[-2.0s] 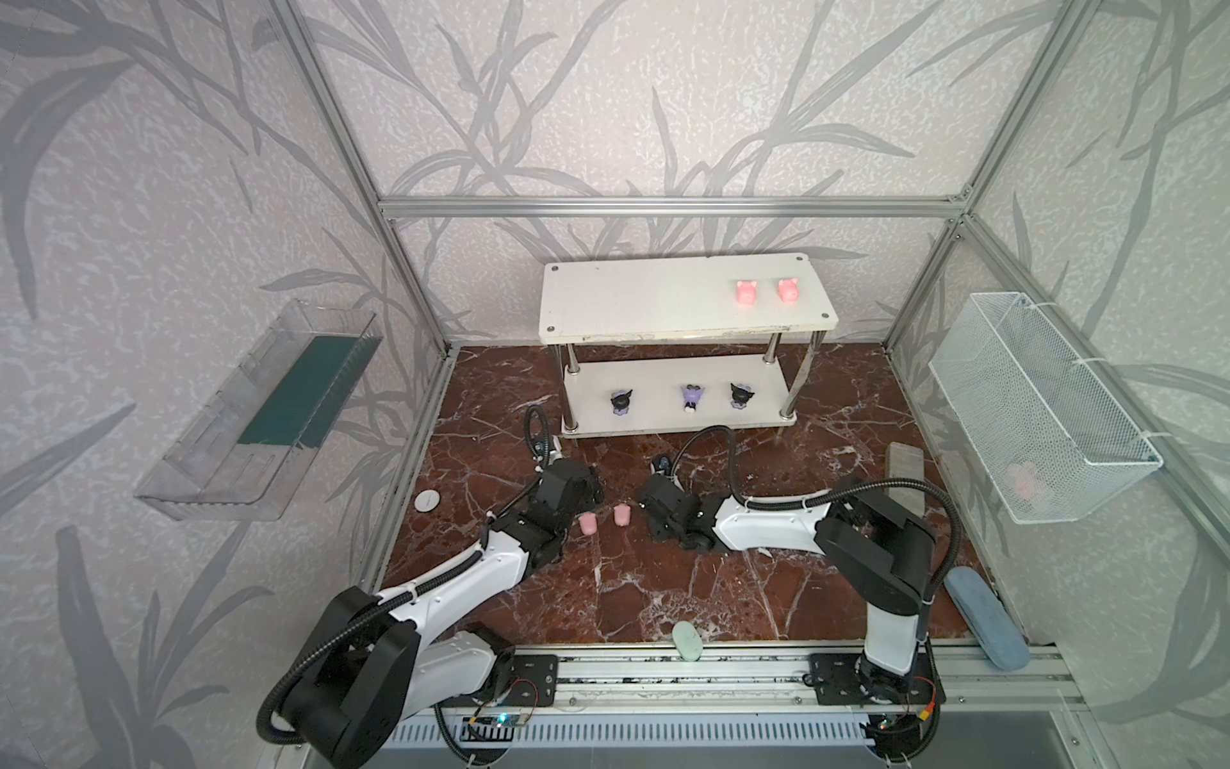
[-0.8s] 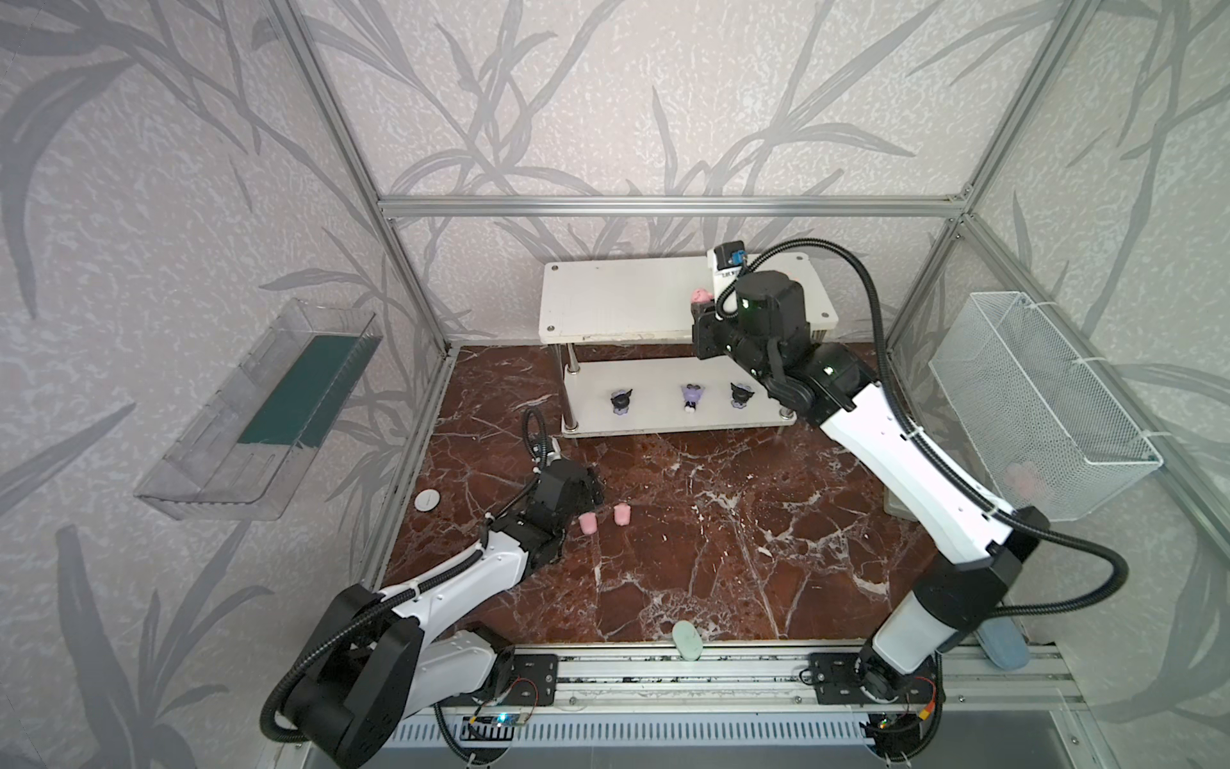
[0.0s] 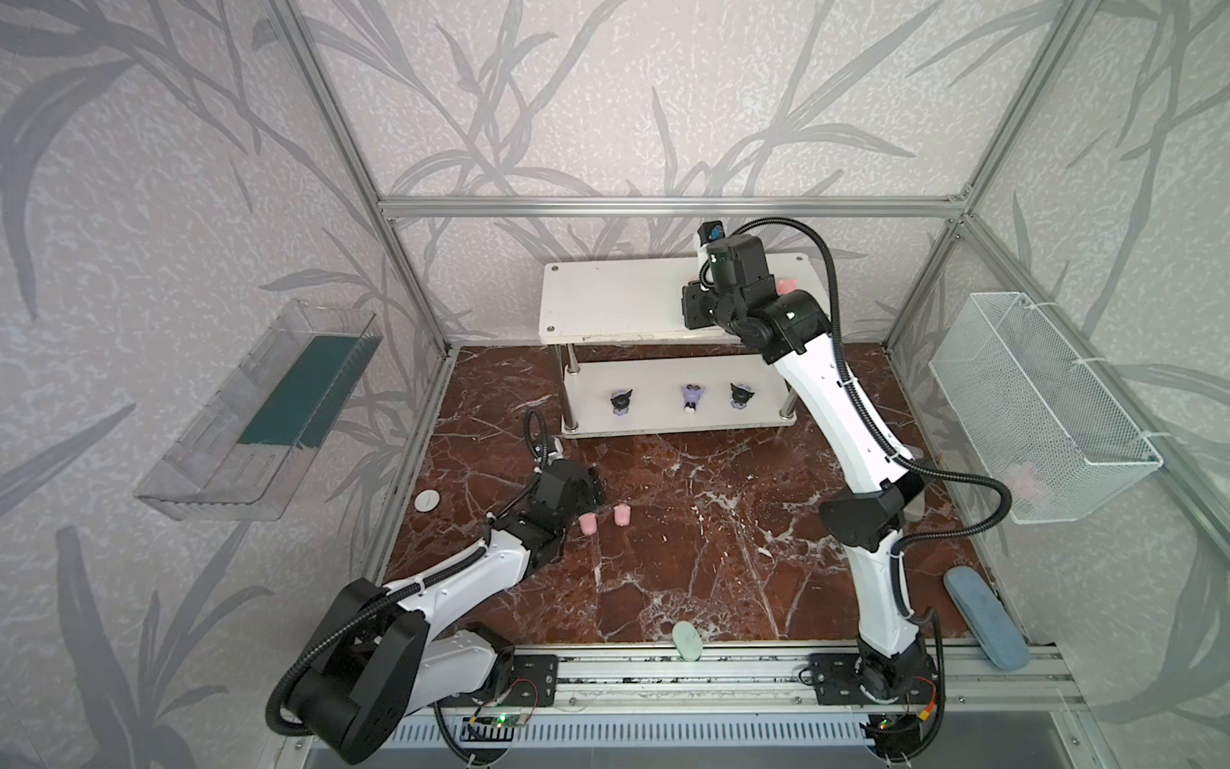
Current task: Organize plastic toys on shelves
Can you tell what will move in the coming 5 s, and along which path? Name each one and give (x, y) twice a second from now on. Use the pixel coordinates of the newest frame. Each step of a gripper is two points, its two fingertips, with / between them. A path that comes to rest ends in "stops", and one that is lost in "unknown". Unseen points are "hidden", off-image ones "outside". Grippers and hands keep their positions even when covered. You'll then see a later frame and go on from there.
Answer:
left gripper: (580, 473)/(602, 490) (580, 473)/(602, 490) (580, 473)/(602, 490) (580, 473)/(602, 490) (580, 473)/(602, 490) (578, 477)/(599, 494) (577, 488)/(598, 505) (577, 511)/(599, 528) stops
right gripper: (692, 298)/(707, 290) (698, 298)/(713, 290) (697, 298)/(716, 288) (696, 296)/(719, 285) (700, 288)/(723, 277) (732, 366)/(759, 353) (747, 434)/(774, 418) (736, 484)/(757, 469) (733, 496)/(752, 480) stops

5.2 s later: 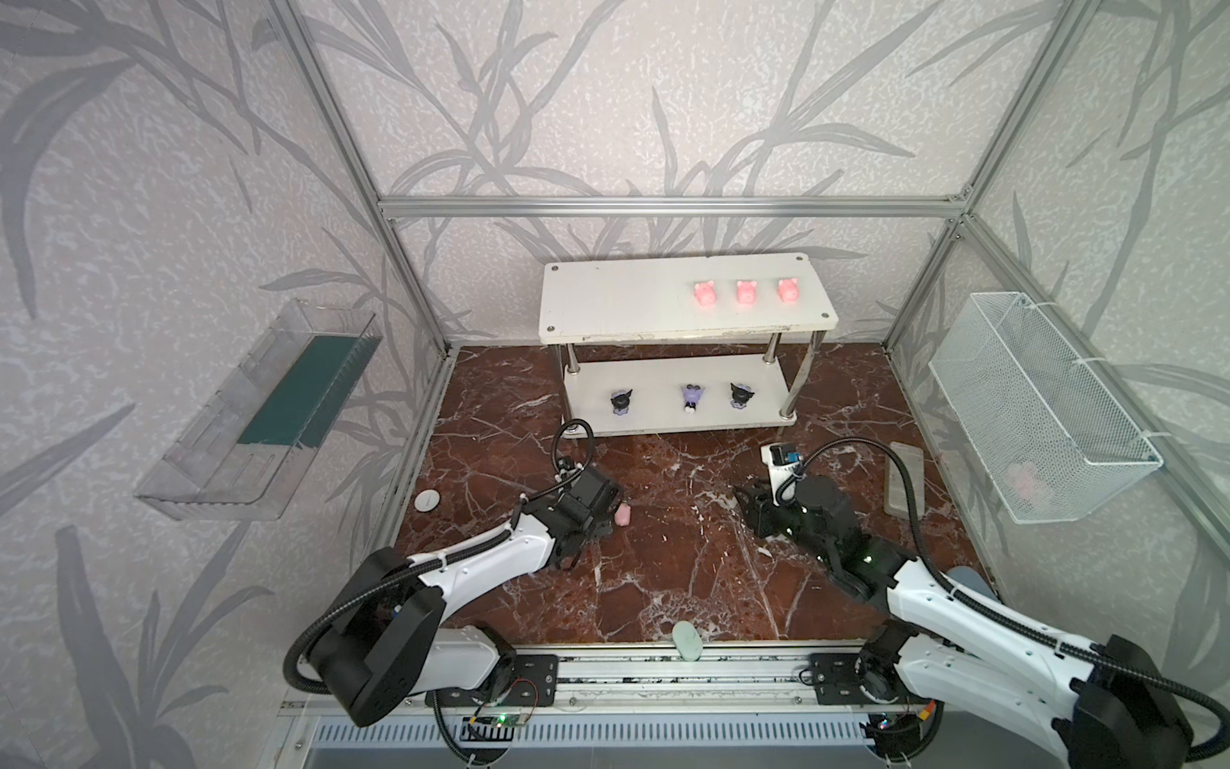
left gripper: (586, 509)/(600, 521) (578, 454)/(592, 463) (617, 363)/(631, 372) (649, 309)/(665, 317) (654, 294)/(670, 300) (650, 293)/(667, 300) (645, 291)/(670, 300) (644, 289)/(671, 298) (644, 286)/(671, 296) (640, 299)/(667, 310) (621, 372)/(647, 386)

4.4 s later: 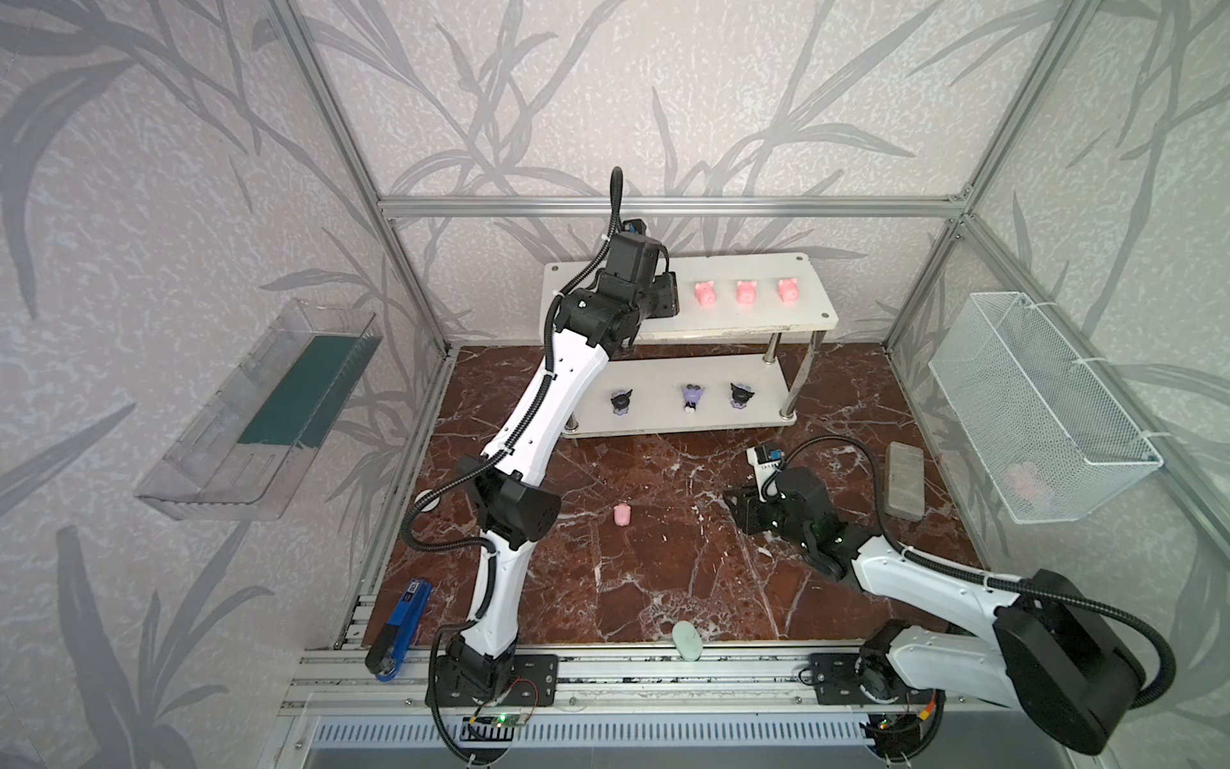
left gripper: (644, 285)/(671, 294) (625, 358)/(651, 370) (607, 431)/(631, 447) (588, 504)/(611, 523) (601, 505)/(624, 524) (612, 506)/(634, 524) (615, 508)/(632, 523) (615, 507)/(629, 520) (614, 494)/(627, 507) (595, 429)/(609, 439) (586, 349)/(602, 356)

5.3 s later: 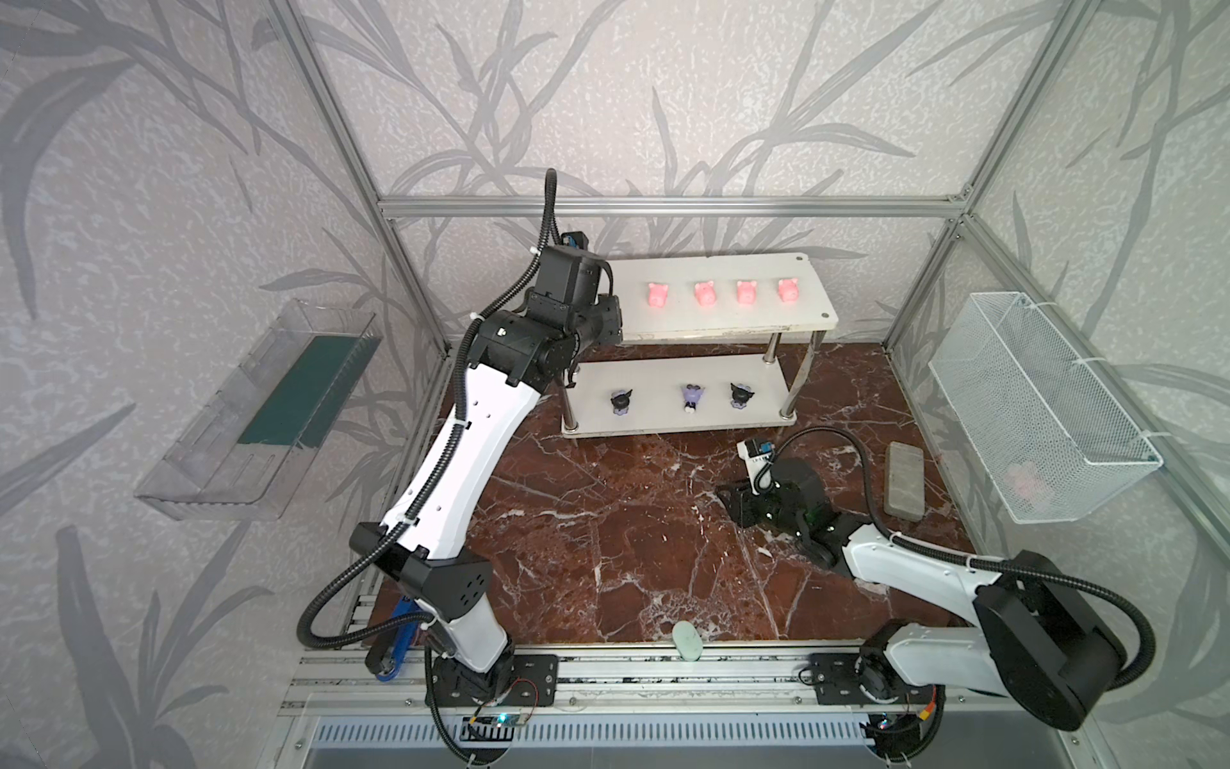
left gripper: (598, 310)/(613, 315) (604, 301)/(619, 307) (604, 296)/(619, 301) (592, 292)/(611, 298) (586, 290)/(611, 296) (585, 286)/(612, 293) (584, 283)/(613, 290) (545, 348)/(572, 354) (506, 414)/(531, 418) (484, 444)/(509, 446) (487, 451)/(513, 454)
right gripper: (715, 492)/(732, 481) (716, 492)/(733, 481) (717, 492)/(734, 481) (717, 494)/(734, 481) (717, 494)/(734, 481) (717, 495)/(734, 482) (717, 496)/(734, 483) (750, 479)/(768, 469) (783, 461)/(802, 455) (801, 458)/(820, 452) (805, 464)/(826, 456)

